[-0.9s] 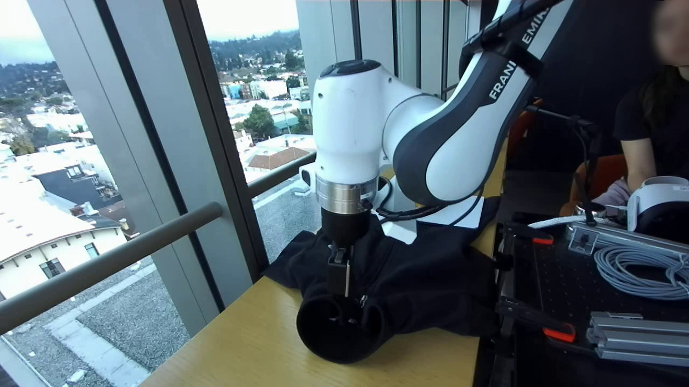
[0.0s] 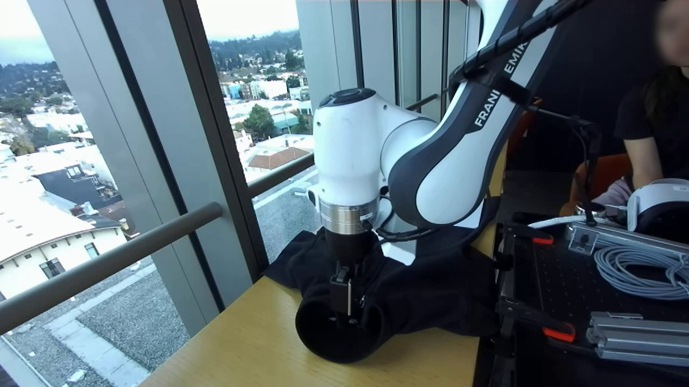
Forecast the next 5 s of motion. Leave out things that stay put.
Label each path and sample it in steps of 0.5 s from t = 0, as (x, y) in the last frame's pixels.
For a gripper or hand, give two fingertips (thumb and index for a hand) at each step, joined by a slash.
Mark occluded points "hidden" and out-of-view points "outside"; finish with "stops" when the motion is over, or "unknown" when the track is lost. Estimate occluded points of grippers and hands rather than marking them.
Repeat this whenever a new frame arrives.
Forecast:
small metal zipper pull: (363, 301) (363, 301) (363, 301) (364, 303) (361, 304) (358, 304) (353, 311) (349, 321) stops
white VR controller: hidden hidden hidden hidden hidden hidden hidden (686, 177) (683, 165) (674, 157) (663, 149)
operator's hand: outside outside outside outside outside outside outside outside (679, 169)/(688, 174) (670, 162)/(680, 169) (660, 155)/(672, 162)
gripper: (356, 277)/(346, 314) (358, 284)/(349, 317) (359, 292)/(351, 320) (360, 304)/(358, 312) (358, 312)/(357, 315) (345, 307)/(344, 310) (340, 320)/(339, 324) (335, 329)/(335, 333) (325, 298)/(320, 328) (382, 234)/(380, 275) (435, 178)/(440, 204)

